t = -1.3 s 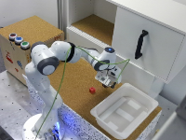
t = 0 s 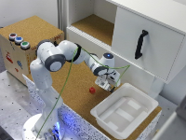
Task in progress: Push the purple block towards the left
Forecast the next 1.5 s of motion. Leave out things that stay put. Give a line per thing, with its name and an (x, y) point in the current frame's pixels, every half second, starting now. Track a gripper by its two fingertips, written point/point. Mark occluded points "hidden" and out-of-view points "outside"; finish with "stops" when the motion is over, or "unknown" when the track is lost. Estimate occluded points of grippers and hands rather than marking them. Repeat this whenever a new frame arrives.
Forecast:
gripper: (109, 84)/(109, 84) (108, 82)/(108, 82) (106, 81)/(106, 81) (103, 79)/(103, 79)

